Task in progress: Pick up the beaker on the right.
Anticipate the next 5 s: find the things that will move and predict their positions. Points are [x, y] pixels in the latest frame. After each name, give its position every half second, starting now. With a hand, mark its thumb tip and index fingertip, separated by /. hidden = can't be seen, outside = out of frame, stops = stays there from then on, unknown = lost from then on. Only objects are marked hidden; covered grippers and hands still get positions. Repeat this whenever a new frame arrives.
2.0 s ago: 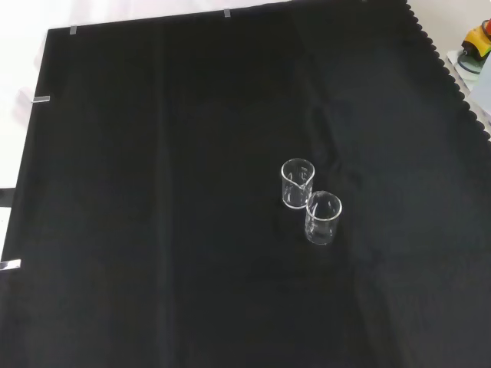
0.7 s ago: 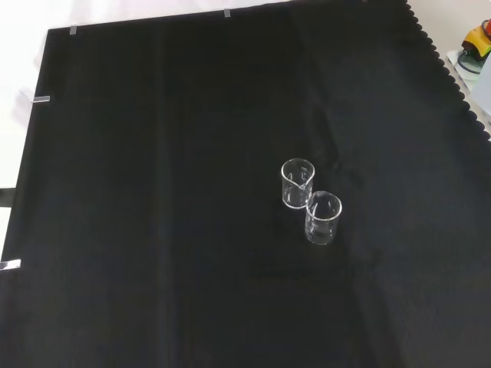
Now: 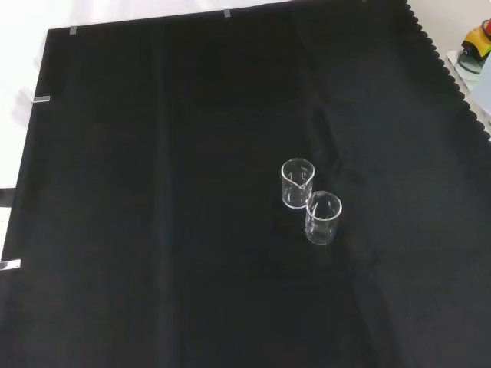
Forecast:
white and black robot hand: outside [390, 38]/[330, 8] [362, 49]/[302, 24] [341, 52]/[282, 27] [329, 69]/[270, 50] [326, 80]/[266, 63] [325, 95]/[263, 82] [323, 110]/[261, 102] [322, 124]/[259, 120] [324, 134]/[261, 133] [328, 146]/[266, 149]

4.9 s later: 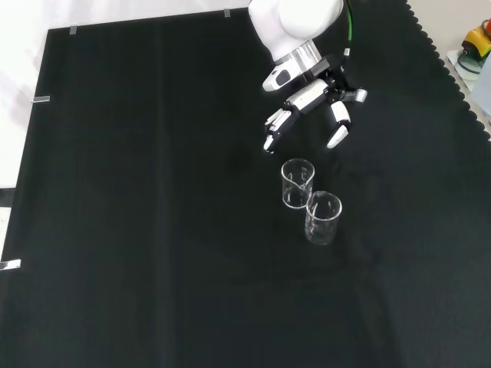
white and black robot hand: [329, 146]/[266, 149] [324, 146]/[263, 148] [321, 149]/[262, 151] [321, 154]/[264, 158] [321, 159]/[266, 165] [323, 162]/[268, 170] [323, 163]/[271, 172] [321, 160]/[272, 169] [321, 165]/[269, 173] [321, 170]/[267, 178] [319, 174]/[264, 182]

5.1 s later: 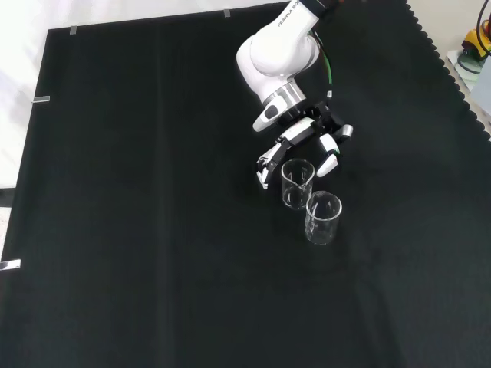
clear glass beaker with spout: [298, 183] [298, 183] [298, 183] [298, 183] [298, 183] [299, 186] [300, 187] [300, 188] [302, 188] [305, 183] [305, 171]
white and black robot hand: [319, 175]/[264, 183] [318, 176]/[263, 186] [317, 180]/[264, 190] [319, 182]/[266, 192] [320, 179]/[269, 191] [321, 185]/[272, 196] [321, 188]/[275, 198] [320, 190]/[280, 197] [323, 193]/[287, 197] [326, 191]/[289, 192] [326, 180]/[287, 180]

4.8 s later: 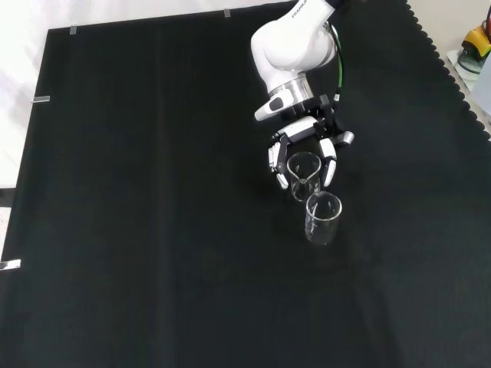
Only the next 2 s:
clear glass beaker with spout: [305, 176] [306, 163] [307, 150] [313, 147] [323, 150]
white and black robot hand: [325, 185]/[287, 186] [327, 173]/[288, 172] [328, 161]/[288, 159] [335, 158]/[295, 158] [347, 161]/[304, 163]

